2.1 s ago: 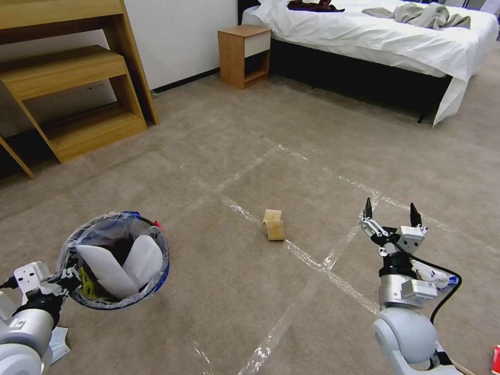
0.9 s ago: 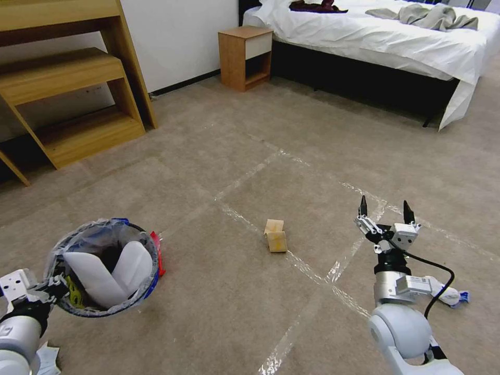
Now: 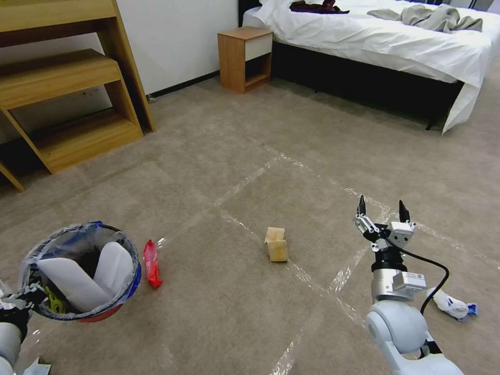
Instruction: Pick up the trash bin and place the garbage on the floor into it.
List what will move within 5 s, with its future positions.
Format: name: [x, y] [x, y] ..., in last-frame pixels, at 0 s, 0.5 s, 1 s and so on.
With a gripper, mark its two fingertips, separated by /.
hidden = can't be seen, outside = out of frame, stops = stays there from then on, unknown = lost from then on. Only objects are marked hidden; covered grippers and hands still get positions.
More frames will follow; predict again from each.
lined trash bin: [82, 272] [81, 271] [78, 272] [78, 270] [81, 268] [86, 268] [87, 275] [89, 278] [89, 279] [90, 279] [94, 279]
brown paper bag: [277, 245] [278, 250] [278, 253] stops
robot's left gripper: [37, 280]/[38, 280] [36, 279]/[37, 279] [32, 280]/[33, 279] [33, 279]/[34, 279] [33, 278]/[34, 277] [46, 271]/[46, 271] [45, 279]/[45, 278] [46, 285]/[47, 284] [46, 287]/[47, 286] [47, 287]/[48, 287] [52, 287]/[53, 286]
robot's right gripper: [400, 202]/[362, 197] [398, 204]/[360, 198] [398, 204]/[358, 199] [397, 205]/[357, 199] [388, 206]/[350, 199] [347, 250]/[317, 238] [298, 272]/[271, 259] [291, 276]/[268, 263] [285, 266]/[264, 253] [283, 262]/[263, 249] [286, 270]/[268, 258]

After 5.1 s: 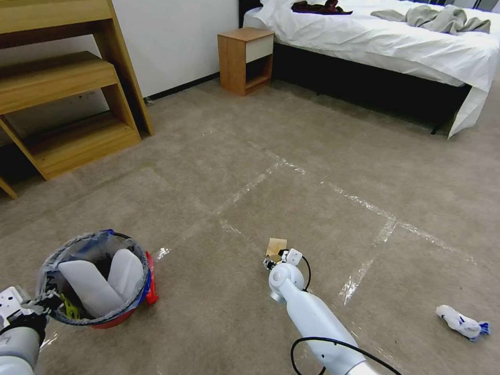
brown paper bag: [279, 257] [278, 255] [278, 254] [278, 253] [277, 252] [279, 252] [280, 251] [279, 249] stops
robot's right gripper: [286, 271]/[269, 260] [282, 265]/[265, 257] [278, 266]/[254, 260] [281, 257]/[257, 254] [288, 254]/[263, 252] [294, 251]/[270, 251] [289, 262]/[265, 256] [278, 254]/[256, 243] [279, 252]/[258, 239] [285, 255]/[265, 241] [281, 252]/[261, 237]

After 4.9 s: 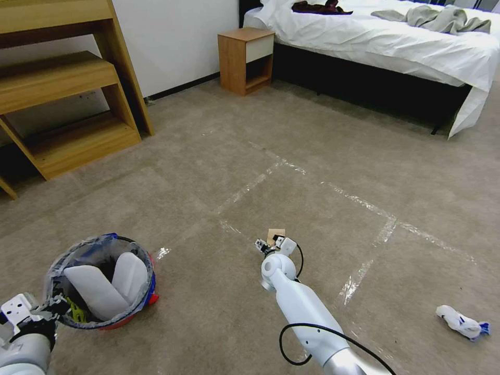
lined trash bin: [100, 281] [102, 282] [104, 282] [108, 281] [113, 278] [115, 278] [114, 280] [115, 282] stops
robot's left gripper: [59, 292]/[60, 292] [62, 291]/[63, 291] [63, 292]/[64, 292] [69, 292]/[69, 292] [76, 286]/[76, 285] [77, 287]/[78, 287] [77, 289]/[78, 289] [76, 291]/[77, 291] [78, 293]/[79, 292] [77, 293]/[78, 292] [82, 292]/[83, 291]
robot's right gripper: [281, 253]/[261, 239] [279, 244]/[260, 229] [286, 241]/[268, 224] [291, 250]/[273, 233] [293, 258]/[275, 241] [291, 260]/[273, 244] [290, 263]/[271, 247] [290, 262]/[271, 246] [290, 257]/[271, 242] [290, 257]/[276, 245] [288, 259]/[279, 252]

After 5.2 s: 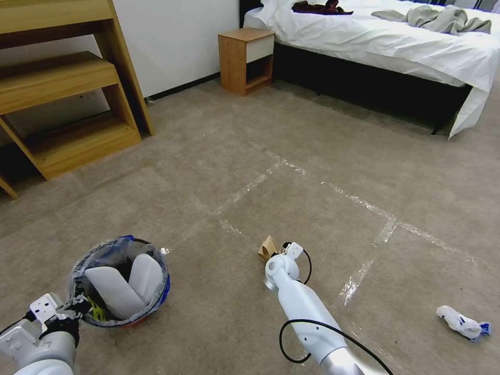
lined trash bin: [120, 281] [118, 281] [115, 280] [111, 277] [108, 268] [116, 261] [126, 255] [128, 253] stops
brown paper bag: [272, 251] [278, 256] [284, 249] [292, 222] [302, 176] [253, 165] [190, 162] [140, 188] [105, 235] [95, 252] [93, 256]
robot's left gripper: [81, 291]/[82, 291] [80, 292]/[81, 291] [77, 292]/[78, 292] [72, 288]/[73, 287] [68, 277]/[69, 276] [81, 263]/[81, 263] [87, 257]/[88, 257] [88, 253]/[89, 252] stops
robot's right gripper: [286, 259]/[280, 255] [285, 264]/[285, 264] [293, 262]/[293, 262] [300, 234]/[300, 234] [313, 173]/[313, 173] [270, 150]/[270, 150] [201, 154]/[201, 154] [150, 179]/[150, 179] [125, 220]/[125, 221] [113, 237]/[113, 237] [106, 242]/[106, 242]

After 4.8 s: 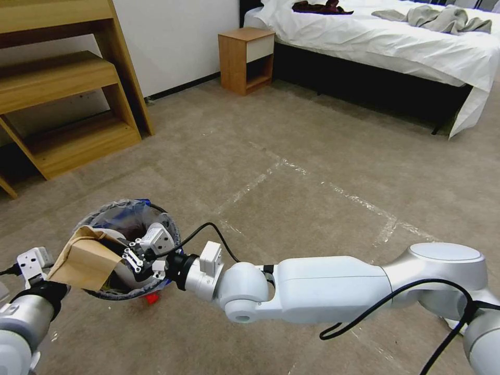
lined trash bin: [126, 250] [127, 250] [127, 250] [127, 248] [127, 249] [127, 249] [127, 249] [127, 250] [127, 251] [113, 255] [98, 256]
brown paper bag: [87, 259] [102, 252] [134, 240] [127, 247] [121, 255] [124, 258] [133, 260] [133, 263] [132, 266] [118, 268] [103, 268]
robot's left gripper: [86, 251]/[86, 250] [87, 251]/[88, 251] [87, 251]/[88, 251] [87, 249]/[88, 249] [88, 250]/[89, 250] [87, 250]/[88, 250] [88, 250]/[89, 250] [88, 251]/[89, 251] [88, 252]/[89, 252] [78, 257]/[78, 256] [58, 261]/[58, 260]
robot's right gripper: [106, 242]/[105, 242] [117, 237]/[116, 237] [147, 225]/[146, 225] [140, 233]/[140, 233] [132, 239]/[132, 239] [132, 239]/[132, 239] [144, 227]/[136, 241] [152, 218]/[133, 252] [153, 212]/[131, 250] [160, 186]/[132, 221] [208, 142]/[176, 166]

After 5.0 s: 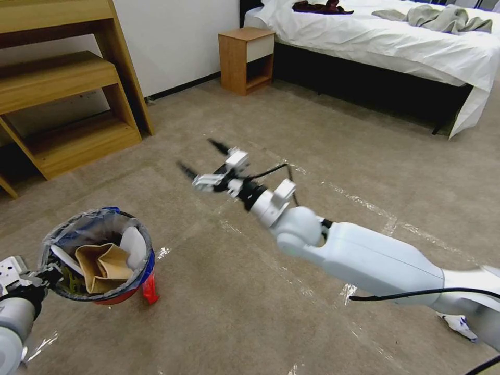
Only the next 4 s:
lined trash bin: [98, 256] [84, 255] [77, 261] [70, 266] [63, 272] [69, 270] stops
brown paper bag: [103, 268] [91, 266] [83, 272] [76, 278] [68, 284] [75, 283] stops
robot's left gripper: [58, 261]/[58, 260] [43, 260]/[44, 260] [32, 268]/[33, 267] [18, 278]/[19, 277] [15, 283]/[16, 283] [23, 281]/[24, 280] [24, 279]/[24, 279] [18, 280]/[19, 280] [19, 281]/[20, 281]
robot's right gripper: [208, 142]/[176, 166] [293, 113]/[261, 121] [351, 121]/[316, 122] [364, 143]/[329, 142] [358, 152]/[324, 153] [338, 158]/[306, 161] [323, 159]/[293, 165] stops

